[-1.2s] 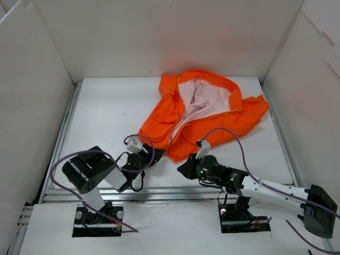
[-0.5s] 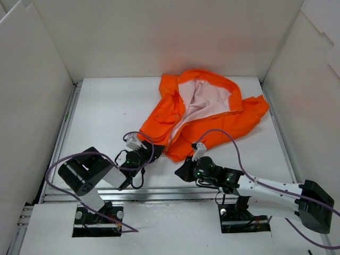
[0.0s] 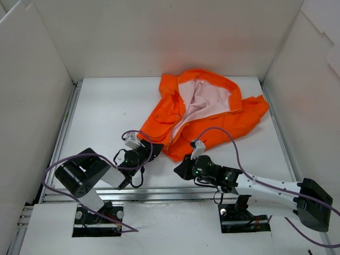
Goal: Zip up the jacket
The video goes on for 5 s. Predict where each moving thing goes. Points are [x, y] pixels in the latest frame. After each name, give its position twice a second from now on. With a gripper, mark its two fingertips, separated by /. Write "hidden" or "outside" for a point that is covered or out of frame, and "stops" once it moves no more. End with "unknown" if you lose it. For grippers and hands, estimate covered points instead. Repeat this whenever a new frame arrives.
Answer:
orange jacket: [199, 111] [199, 112] [200, 113] [200, 114] [200, 114] [200, 114] [200, 114] [200, 114] [197, 117] [194, 122] [191, 129]
robot's left gripper: [160, 147]/[163, 145] [159, 141]/[159, 141] [155, 137]/[155, 137] [155, 139]/[155, 139] [155, 140]/[155, 140] [155, 141]/[155, 141] [155, 141]/[155, 141] [154, 141]/[154, 141] [151, 146]/[151, 146] [143, 153]/[143, 153] [133, 146]/[133, 146]
robot's right gripper: [174, 170]/[174, 170] [168, 162]/[172, 161] [158, 156]/[166, 152] [159, 148]/[167, 145] [156, 151]/[163, 147] [154, 148]/[160, 145] [157, 145]/[160, 144] [161, 146]/[161, 146] [165, 144]/[165, 144] [172, 141]/[172, 141] [188, 129]/[189, 129]

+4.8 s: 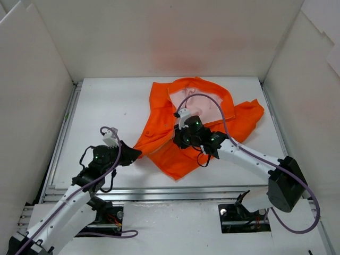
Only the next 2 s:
orange jacket: [193, 124] [187, 136] [189, 135] [194, 133] [193, 133]
robot's left gripper: [140, 151]/[140, 151] [119, 138]/[119, 138] [115, 140]/[115, 140] [93, 134]/[104, 129] [107, 136]/[119, 134]
robot's right gripper: [174, 140]/[174, 140] [219, 101]/[220, 101] [233, 95]/[233, 96] [228, 83]/[244, 90] [245, 96]/[264, 103]

